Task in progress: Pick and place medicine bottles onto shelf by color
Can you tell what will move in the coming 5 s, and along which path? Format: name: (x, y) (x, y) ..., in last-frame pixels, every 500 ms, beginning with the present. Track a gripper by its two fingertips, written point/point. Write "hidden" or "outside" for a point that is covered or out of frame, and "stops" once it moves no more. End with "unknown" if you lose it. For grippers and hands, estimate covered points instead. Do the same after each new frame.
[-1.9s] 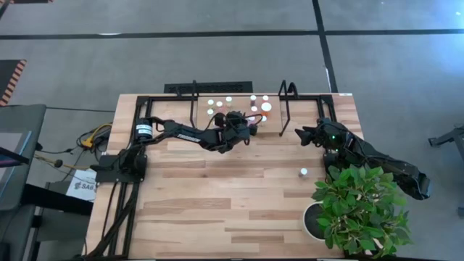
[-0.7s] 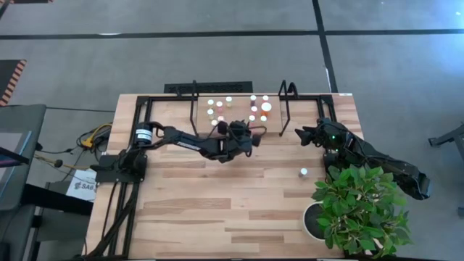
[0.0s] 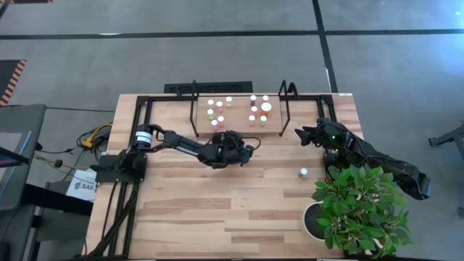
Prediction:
robot's left gripper: (239, 134)/(242, 135) (240, 136)/(243, 137) (238, 136)/(243, 137) (241, 134)/(246, 136) (243, 132)/(248, 136) (238, 134)/(244, 136) (233, 144)/(239, 143) stops

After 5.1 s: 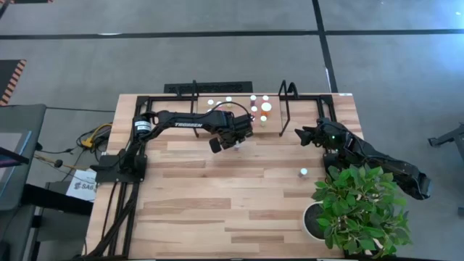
purple bottle with white cap: (237, 146) (238, 146) (237, 146) (237, 143) (236, 137) (234, 131) (232, 126) (231, 122) (230, 118) stops
robot's left gripper: (234, 144)/(239, 142) (235, 149)/(242, 146) (235, 147)/(241, 145) (237, 146)/(240, 145) (236, 136)/(239, 135) (232, 132)/(236, 130) (229, 126)/(233, 125) (228, 123)/(232, 121) (227, 119)/(231, 117) stops

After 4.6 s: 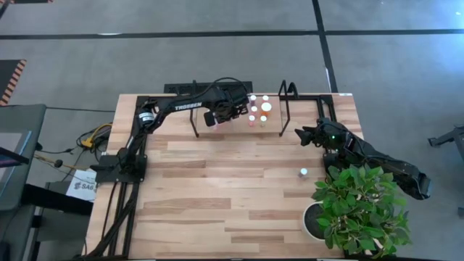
robot's left gripper: (227, 118)/(232, 117) (227, 118)/(233, 116) (231, 117)/(237, 116) (239, 114)/(245, 116) (235, 131)/(242, 133) (217, 135)/(224, 137) (185, 141)/(191, 143) (192, 151)/(195, 154) (195, 139)/(197, 142) (184, 128)/(186, 131) (180, 130)/(182, 133)

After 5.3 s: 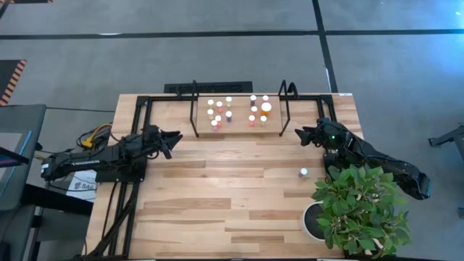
gray bottle with white cap: (303, 173) (303, 173) (303, 173) (303, 173) (303, 173) (303, 173) (303, 173) (303, 173) (303, 173) (299, 171) (288, 167)
robot's right gripper: (294, 130)/(302, 127) (293, 129)/(301, 126) (298, 111)/(298, 112) (299, 120)/(304, 123) (304, 137)/(316, 144) (301, 151)/(315, 157) (298, 162)/(313, 167) (295, 172)/(308, 176) (296, 172)/(310, 177) (297, 171)/(308, 174) (297, 171)/(302, 173)

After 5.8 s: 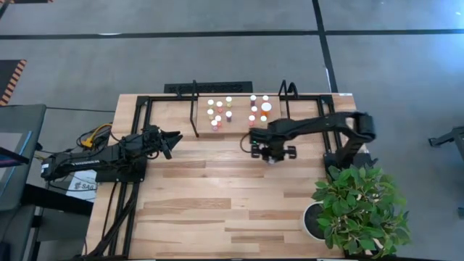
gray bottle with white cap: (271, 161) (259, 157) (246, 152) (241, 148) (240, 147) (240, 147) hidden (240, 147) stops
robot's right gripper: (269, 162)/(274, 162) (251, 157)/(256, 157) (242, 152)/(247, 151) (237, 149)/(243, 147) (234, 146)/(245, 143) (231, 145)/(247, 140) (234, 143)/(252, 142) (234, 147)/(251, 148) (234, 152)/(250, 149) (234, 152)/(250, 148) (233, 144)/(249, 140)

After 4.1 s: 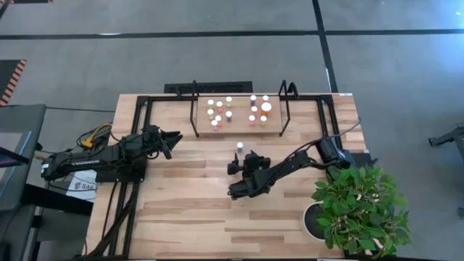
gray bottle with white cap: (240, 147) (240, 147) (240, 147) (240, 147) (241, 147) (241, 146) (241, 146) (237, 144) (232, 136) (231, 127) (232, 122)
robot's right gripper: (234, 152)/(250, 149) (234, 151)/(250, 147) (233, 144)/(249, 140) (234, 144)/(248, 140) (234, 145)/(244, 142) (237, 144)/(241, 143) (236, 145)/(240, 144) (232, 143)/(236, 142) (228, 134)/(232, 133) (227, 124)/(232, 123) (228, 120)/(232, 119)

